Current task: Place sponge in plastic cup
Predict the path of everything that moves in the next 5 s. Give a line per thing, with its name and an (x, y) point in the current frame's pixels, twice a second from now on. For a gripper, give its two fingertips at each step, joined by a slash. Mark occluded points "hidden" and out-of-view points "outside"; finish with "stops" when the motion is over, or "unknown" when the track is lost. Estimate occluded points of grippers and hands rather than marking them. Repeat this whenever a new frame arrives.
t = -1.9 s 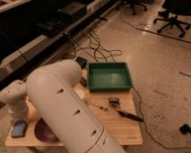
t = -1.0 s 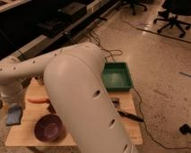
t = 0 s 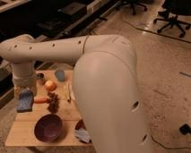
blue sponge: (25, 101) (33, 97) (41, 93) (66, 91) (86, 90) (95, 90) (101, 90) (102, 90) (102, 90) (101, 82) (99, 74)
robot's right gripper: (28, 96)/(30, 95) (29, 96)/(31, 95) (47, 88)/(49, 88) (72, 87)/(73, 87) (91, 87)/(92, 87) (105, 87)/(106, 88) (107, 87)/(108, 87) (107, 87)/(108, 87) (107, 86)/(108, 87) (106, 76)/(107, 77) (102, 66)/(103, 67)

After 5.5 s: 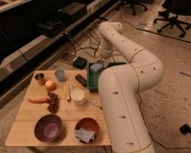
blue sponge: (97, 66) (97, 66) (97, 66) (94, 67) (90, 67) (86, 68) (83, 69) (83, 69) (83, 68) (82, 66) (79, 64)
robot's right gripper: (102, 65)/(103, 66) (102, 65)/(103, 66) (102, 65)/(103, 66) (102, 65)/(103, 66) (102, 65)/(102, 66) (90, 66)/(91, 66) (88, 67)/(89, 67) (88, 67)/(89, 67) (88, 65)/(89, 66) (88, 65)/(89, 65) (82, 61)/(83, 62)

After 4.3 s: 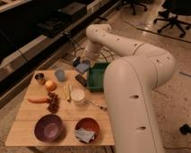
blue sponge: (83, 67) (80, 65) (77, 63) (73, 64) (71, 67) (70, 68) (69, 66) (67, 66) (65, 67) (63, 69) (62, 69)
robot's right gripper: (88, 65)/(89, 65) (86, 63)/(87, 64) (80, 60)/(81, 60) (75, 62)/(76, 62) (73, 64)/(74, 64) (72, 65)/(73, 65) (71, 62)/(72, 62) (69, 62)/(70, 62) (68, 63)/(69, 63) (65, 65)/(66, 65) (65, 64)/(66, 64)

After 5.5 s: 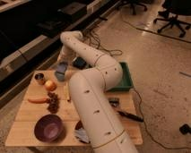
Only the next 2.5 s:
robot's right gripper: (64, 64)/(65, 64) (62, 64)/(63, 64) (62, 65)/(63, 66) (61, 66)/(62, 66) stops

